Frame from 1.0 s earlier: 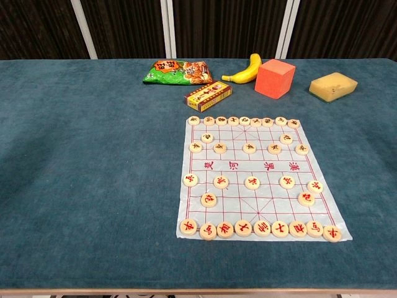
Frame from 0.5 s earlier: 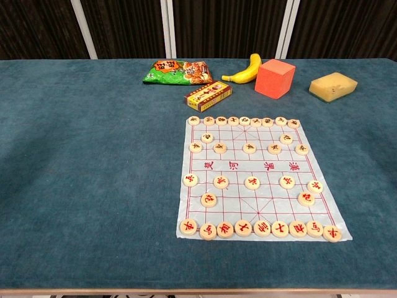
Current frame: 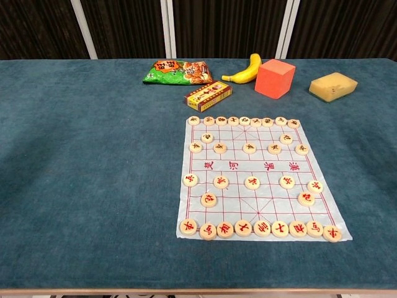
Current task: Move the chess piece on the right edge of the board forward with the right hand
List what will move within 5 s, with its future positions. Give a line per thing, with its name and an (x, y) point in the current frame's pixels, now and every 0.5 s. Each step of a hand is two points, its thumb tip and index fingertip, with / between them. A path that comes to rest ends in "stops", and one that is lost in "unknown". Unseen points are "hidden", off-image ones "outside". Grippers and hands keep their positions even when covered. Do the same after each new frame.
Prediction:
round wooden chess piece with red character: (315, 187) (315, 187) (315, 187) (315, 187) (315, 187) (315, 187) (315, 187) (316, 186) (320, 177) (320, 167) (319, 167)
right robot hand: outside outside (339, 171)/(324, 148) (335, 180)/(323, 160) (331, 187)/(324, 169) (323, 190)/(317, 174) (320, 193)/(316, 177) (318, 193)/(316, 177) (322, 184)/(321, 168) (320, 175)/(320, 160) (319, 174)/(319, 159)

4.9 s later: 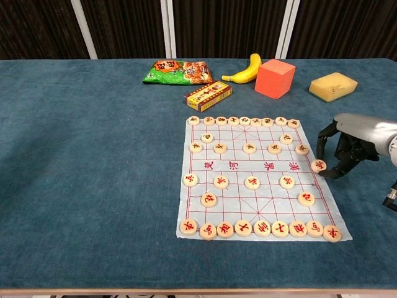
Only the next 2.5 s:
right robot hand: (319, 173)/(319, 159) (318, 176)/(318, 163) (319, 176)/(316, 162) (328, 169)/(317, 142) (350, 145)/(335, 104) outside

